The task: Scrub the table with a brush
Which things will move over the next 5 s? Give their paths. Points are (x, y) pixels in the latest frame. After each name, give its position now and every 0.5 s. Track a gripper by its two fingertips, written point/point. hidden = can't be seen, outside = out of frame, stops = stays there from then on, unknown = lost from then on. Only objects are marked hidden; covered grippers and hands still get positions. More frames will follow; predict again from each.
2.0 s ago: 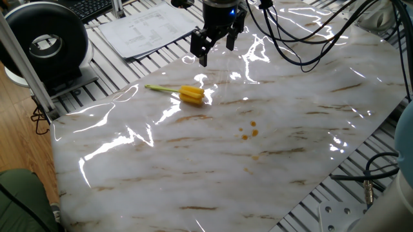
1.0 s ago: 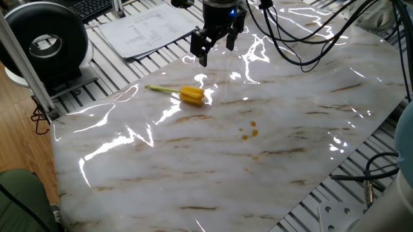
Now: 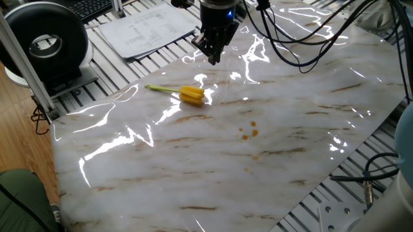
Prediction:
gripper: (213, 63)/(214, 62) (211, 64)/(211, 64) (204, 68)/(205, 67) (195, 74)/(196, 74) (191, 75)/(195, 73) (186, 77)/(196, 71) (174, 80)/(184, 74) (169, 89)/(179, 82) (174, 90)/(184, 81) (172, 90)/(181, 80) (165, 93)/(174, 82)

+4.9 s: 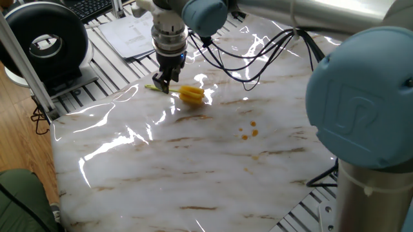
gripper: (165, 92)/(174, 82) (163, 93)/(172, 82) (161, 94)/(170, 83) (161, 95)/(170, 83) (163, 98)/(170, 87) (166, 98)/(172, 88) (163, 98)/(169, 88) (162, 98)/(168, 89) (164, 93)/(166, 91) (167, 90)/(167, 90) (169, 87)/(169, 87)

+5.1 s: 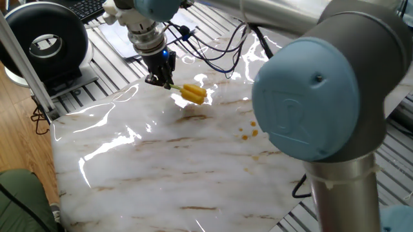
yellow sponge brush with green handle: (183, 90) (181, 92) (183, 94) (185, 97) (187, 96) (170, 93) (168, 92) (170, 92) (167, 93) (165, 93) (162, 93)
gripper: (169, 87)/(169, 87) (168, 88)/(168, 87) (166, 90)/(166, 90) (170, 90)/(171, 90) (172, 88)/(172, 88) (161, 86)/(161, 86) (156, 85)/(156, 85) (159, 84)/(159, 84) (154, 85)/(155, 85) (152, 85)/(152, 85) (149, 85)/(149, 85)

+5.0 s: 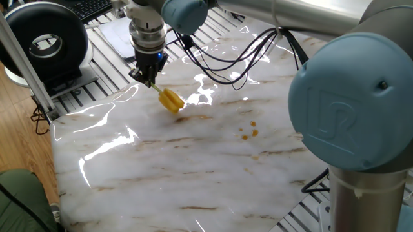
yellow sponge brush with green handle: (162, 93) (157, 92) (165, 92) (187, 97) (199, 99) (203, 100) (216, 106) (234, 116) (231, 122) (227, 125) (225, 125)
gripper: (149, 85)/(149, 85) (145, 81)/(145, 81) (154, 83)/(154, 83) (176, 89)/(176, 89) (189, 92)/(189, 92) (189, 89)/(189, 89) (201, 96)/(202, 96) (218, 104)/(218, 104) (216, 111)/(216, 111) (213, 114)/(213, 114) (211, 114)/(211, 114)

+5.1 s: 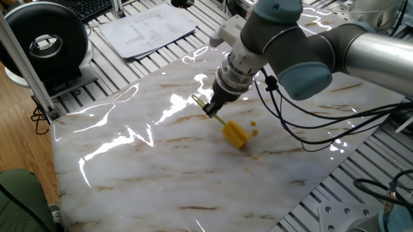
yellow sponge brush with green handle: (225, 125) (229, 123) (235, 120) (240, 115) (245, 111) (247, 109) (250, 107) (250, 105) (249, 102) (243, 105) (236, 111)
gripper: (211, 114)/(211, 114) (215, 113)/(215, 113) (220, 109)/(220, 109) (225, 106)/(225, 106) (229, 103)/(230, 103) (232, 102)/(232, 101) (233, 100)/(233, 100) (237, 97)/(237, 97) (231, 96)/(231, 96) (226, 99)/(226, 99) (220, 103)/(220, 103)

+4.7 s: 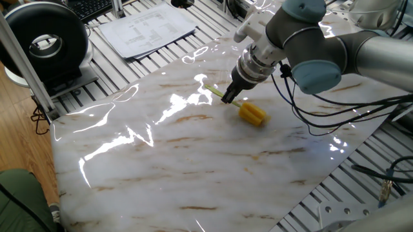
yellow sponge brush with green handle: (241, 107) (233, 114) (227, 119) (239, 110) (256, 105) (256, 114) (248, 124) (245, 125) (241, 135) (236, 151) (234, 160)
gripper: (224, 101)/(224, 100) (217, 105)/(218, 105) (211, 111)/(211, 110) (223, 101)/(223, 101) (241, 97)/(242, 97) (241, 108)/(241, 108) (231, 115)/(231, 115) (230, 114)/(230, 114) (224, 126)/(225, 125) (219, 142)/(219, 141) (218, 149)/(219, 148)

